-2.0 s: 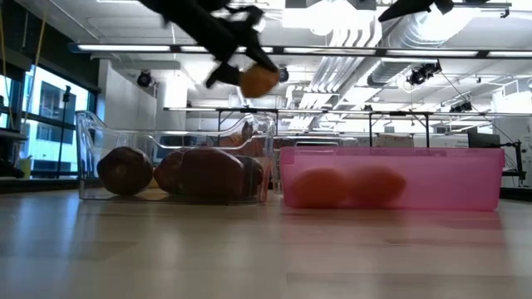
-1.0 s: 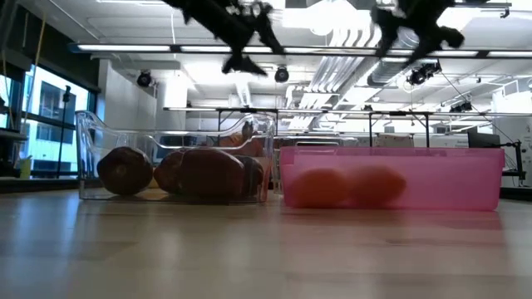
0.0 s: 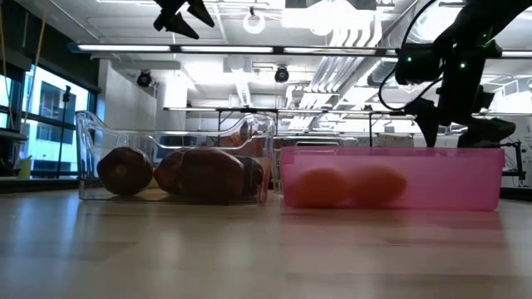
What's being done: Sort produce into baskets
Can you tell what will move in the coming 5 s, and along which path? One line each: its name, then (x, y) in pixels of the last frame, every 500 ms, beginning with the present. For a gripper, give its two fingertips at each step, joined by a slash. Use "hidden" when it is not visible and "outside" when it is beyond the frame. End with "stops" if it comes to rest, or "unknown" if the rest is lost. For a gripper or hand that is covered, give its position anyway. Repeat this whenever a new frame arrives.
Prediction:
robot's right gripper: (432, 147)/(457, 158) (411, 152)/(436, 163) (392, 138)/(418, 150) (388, 142)/(414, 159) (414, 147)/(436, 164) (430, 162)/(452, 176) (428, 178)/(448, 191) (436, 193)/(476, 198) (429, 187)/(473, 187) (431, 170)/(471, 164) (440, 175)/(478, 166)

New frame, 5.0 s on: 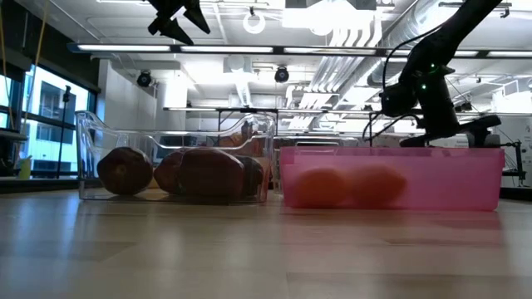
robot's left gripper: (194, 46)/(209, 35) (193, 46)/(209, 35) (193, 46)/(209, 35) (193, 46)/(209, 35) (193, 46)/(209, 34) (189, 45)/(206, 34) (185, 45)/(202, 36) (177, 52)/(195, 44) (151, 88)/(171, 88) (142, 161)/(159, 166) (140, 180)/(155, 185)
robot's right gripper: (440, 175)/(478, 166) (428, 175)/(465, 170) (445, 193)/(486, 187) (425, 183)/(461, 179) (415, 190)/(451, 190) (388, 163)/(408, 166) (309, 125)/(328, 138) (300, 124)/(318, 140) (289, 108)/(304, 128) stops

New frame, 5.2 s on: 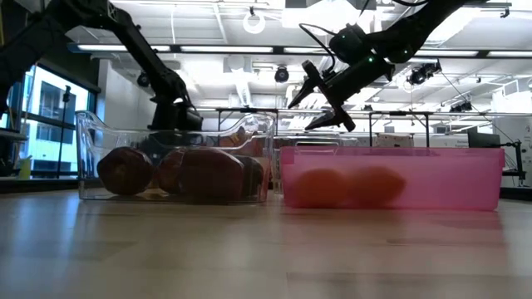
yellow lemon: (161, 177) (199, 103) (236, 29) (273, 32) hidden hidden hidden hidden hidden hidden hidden
yellow lemon: (375, 185) (375, 185) (375, 185) (379, 185) (388, 186) (397, 186) (391, 186) stops
robot's left gripper: (142, 181)/(155, 186) (156, 127)/(166, 128) (227, 27)/(237, 10) (312, 58)/(323, 33) (344, 97)/(359, 73) (314, 82)/(338, 47) (211, 70)/(233, 49) (206, 81)/(224, 64) (196, 88)/(210, 73) (190, 90)/(206, 77) (190, 91)/(205, 77)
robot's right gripper: (288, 108)/(304, 128) (293, 87)/(307, 107) (316, 41)/(327, 61) outside/(328, 24) outside/(336, 18) (345, 2)/(359, 28) (391, 79)/(419, 90) (402, 132)/(434, 131) (413, 152)/(444, 151) (415, 175)/(442, 174) (415, 182)/(440, 182)

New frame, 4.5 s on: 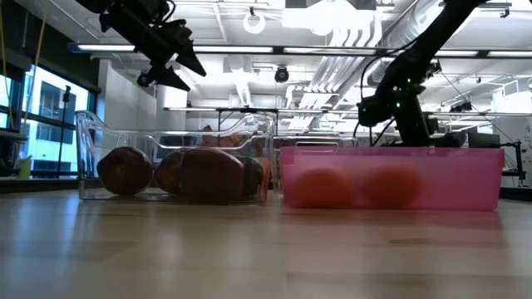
yellow lemon: hidden hidden hidden (366, 109) (381, 101) (387, 95) (395, 105) (406, 186) stops
robot's left gripper: (190, 90)/(206, 77) (190, 91)/(205, 77) (192, 66)/(204, 49) (196, 30)/(202, 2) (217, 17)/outside (216, 4)/outside (209, 3)/outside (203, 4)/outside (168, 34)/outside (146, 77)/(136, 32) (145, 85)/(136, 43)
robot's right gripper: (415, 175)/(442, 174) (415, 182)/(440, 182) (414, 165)/(421, 165) (355, 104)/(364, 108) (387, 101)/(394, 105) (390, 92)/(396, 96) (397, 92)/(404, 98) (387, 91)/(409, 107) (388, 74)/(408, 98) (379, 22)/(394, 63) (409, 1)/(399, 53)

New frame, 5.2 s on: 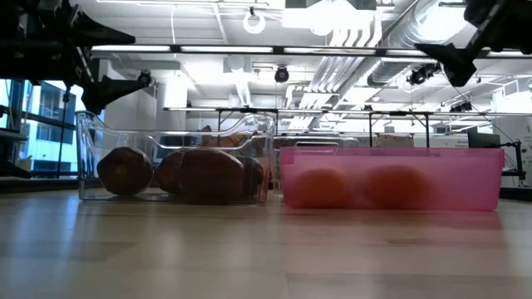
robot's left gripper: (145, 85)/(136, 43) (145, 86)/(137, 45) (145, 88)/(137, 47) (145, 89)/(137, 48) (145, 90)/(137, 49) (144, 83)/(134, 45) (144, 82)/(129, 53) stops
robot's right gripper: outside/(413, 48) outside/(419, 43) (449, 52)/(415, 92) (452, 40)/(416, 82) (452, 45)/(416, 86) stops

